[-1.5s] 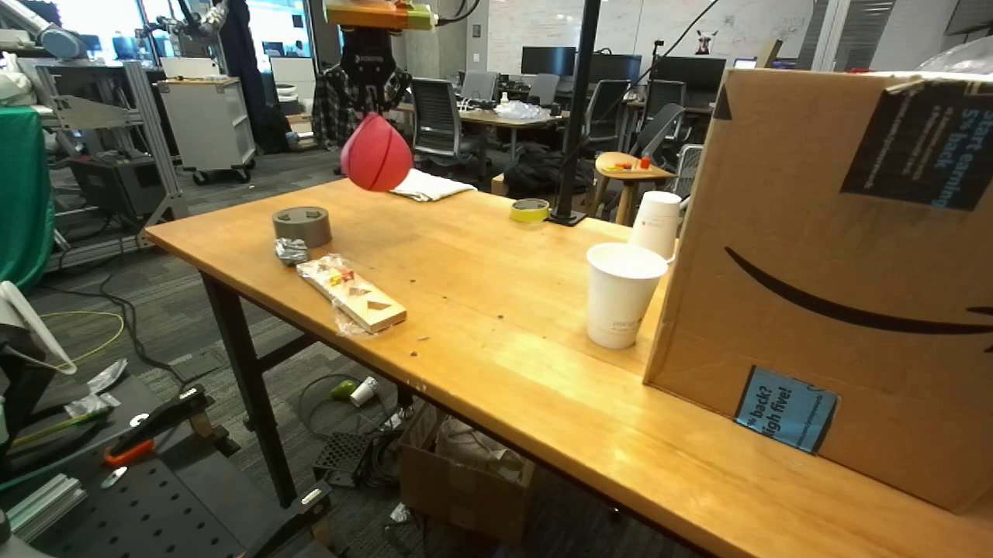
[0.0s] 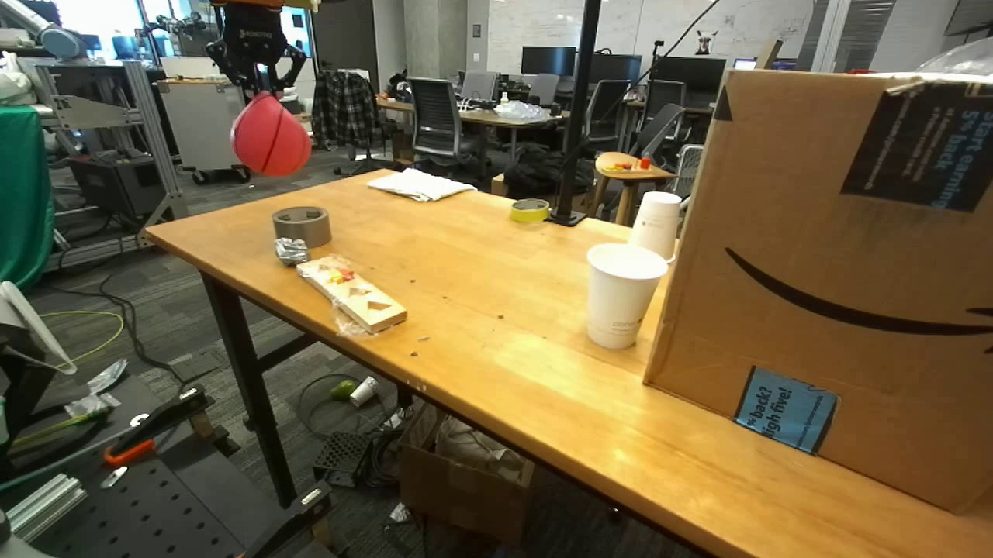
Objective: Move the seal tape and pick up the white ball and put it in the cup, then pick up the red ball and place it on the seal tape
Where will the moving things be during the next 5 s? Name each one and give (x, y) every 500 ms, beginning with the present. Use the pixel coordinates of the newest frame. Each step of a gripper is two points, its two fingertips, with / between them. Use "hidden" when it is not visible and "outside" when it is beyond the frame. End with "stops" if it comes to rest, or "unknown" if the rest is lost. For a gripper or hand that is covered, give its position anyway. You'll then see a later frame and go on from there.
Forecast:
red ball: (270, 138) (283, 154) (294, 172) (303, 188) (303, 188) (304, 187) (308, 186) (304, 186) (299, 186) stops
gripper: (276, 115)/(264, 115) (288, 132)/(277, 132) (303, 151)/(292, 151) (307, 167)/(296, 167) (306, 167)/(295, 167) (319, 166)/(280, 165) (333, 166)/(278, 165) (333, 166)/(277, 164) (314, 153)/(256, 151) (305, 147)/(248, 144) (327, 133)/(272, 134)

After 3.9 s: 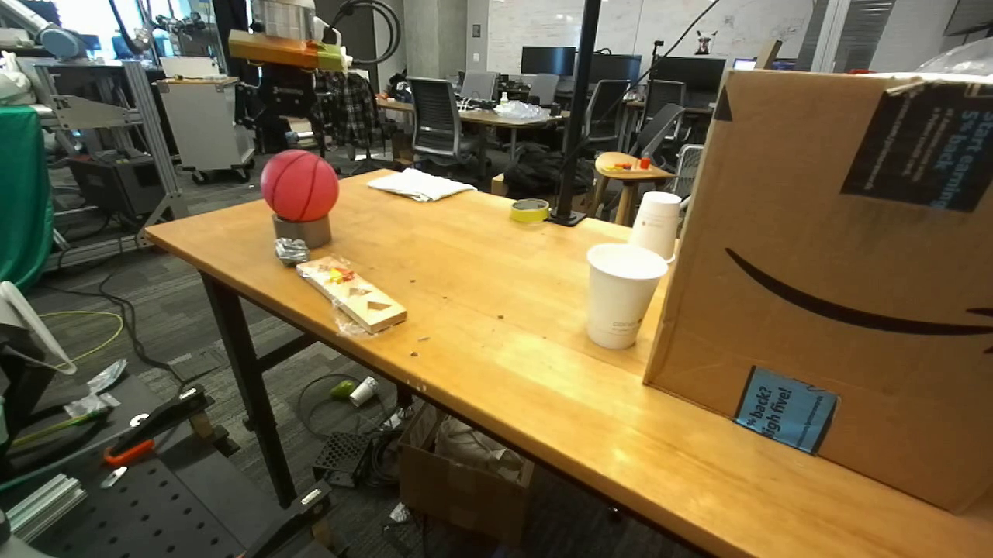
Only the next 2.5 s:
gripper: (320, 157)/(264, 154) (306, 147)/(248, 145) (314, 140)/(257, 138) (398, 116)/(347, 121) (477, 122)/(429, 129) (478, 121)/(430, 128)

